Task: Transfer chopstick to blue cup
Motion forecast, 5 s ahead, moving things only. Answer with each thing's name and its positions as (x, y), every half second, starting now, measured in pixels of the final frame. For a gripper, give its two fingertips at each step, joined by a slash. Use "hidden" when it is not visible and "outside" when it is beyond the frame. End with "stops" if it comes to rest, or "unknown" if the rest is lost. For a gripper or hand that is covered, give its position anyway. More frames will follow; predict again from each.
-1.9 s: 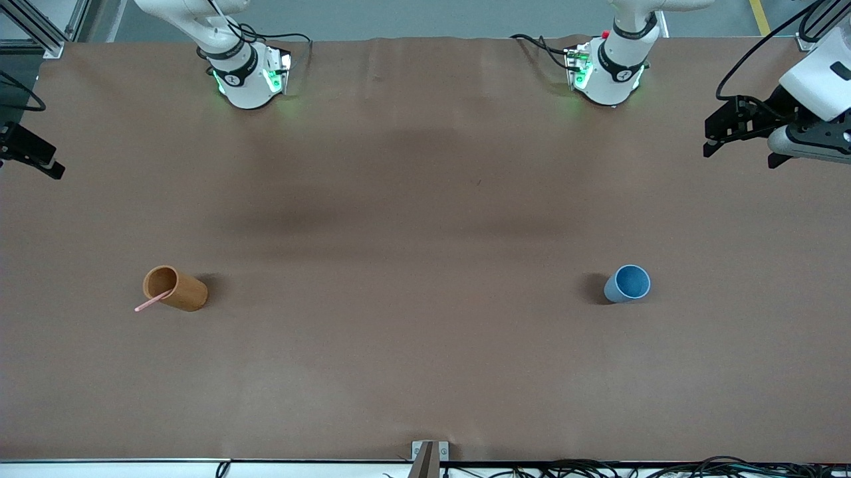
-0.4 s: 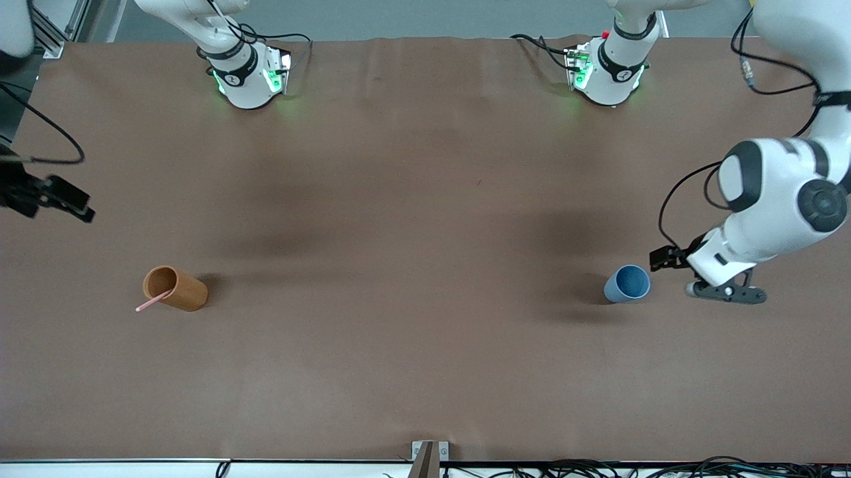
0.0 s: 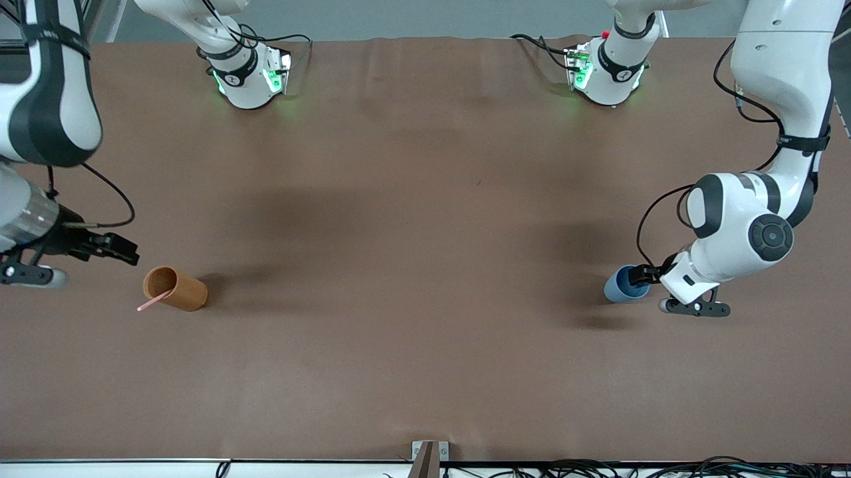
blue cup: (628, 284) (627, 284) (613, 293) (531, 280) (473, 268) (440, 262) stops
pink chopstick: (158, 299) (158, 299) (158, 299) (158, 299) (158, 299) (172, 291) (204, 274) (236, 256) (322, 252) (399, 254) (417, 255)
robot's left gripper: (634, 283)/(669, 286) (636, 286)/(648, 287) (633, 297)/(635, 297) (517, 269)/(519, 269) (457, 259)/(458, 259) (451, 259)/(453, 258) (442, 265)/(466, 258) (527, 267)/(573, 260) (654, 226)/(708, 229) (699, 156)/(759, 166) (697, 155)/(756, 165)
robot's right gripper: (88, 256)/(133, 260) (102, 288)/(141, 292) (122, 303)/(153, 305) (131, 305)/(151, 307) (132, 310)/(148, 311) (128, 313)/(132, 314) (56, 276)/(62, 276) (152, 257)/(157, 257) (309, 254)/(314, 254) (394, 251)/(398, 251) (412, 253)/(416, 253)

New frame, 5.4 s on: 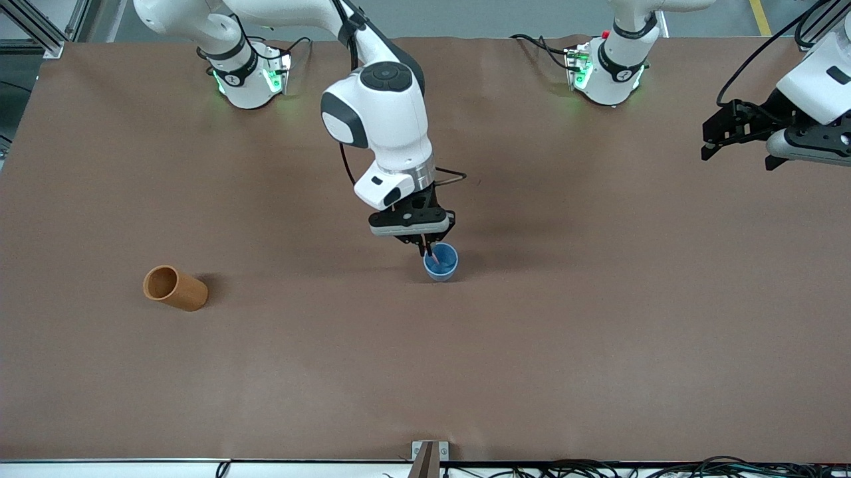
pink chopstick: (432, 256) (431, 262) (430, 269) stops
robot's right gripper: (424, 253)/(429, 253) (422, 259)/(439, 258) (364, 278)/(412, 279) (201, 258)/(253, 271) (41, 221)/(97, 233) outside/(52, 169) outside/(42, 141) (2, 144)/(60, 146) stops

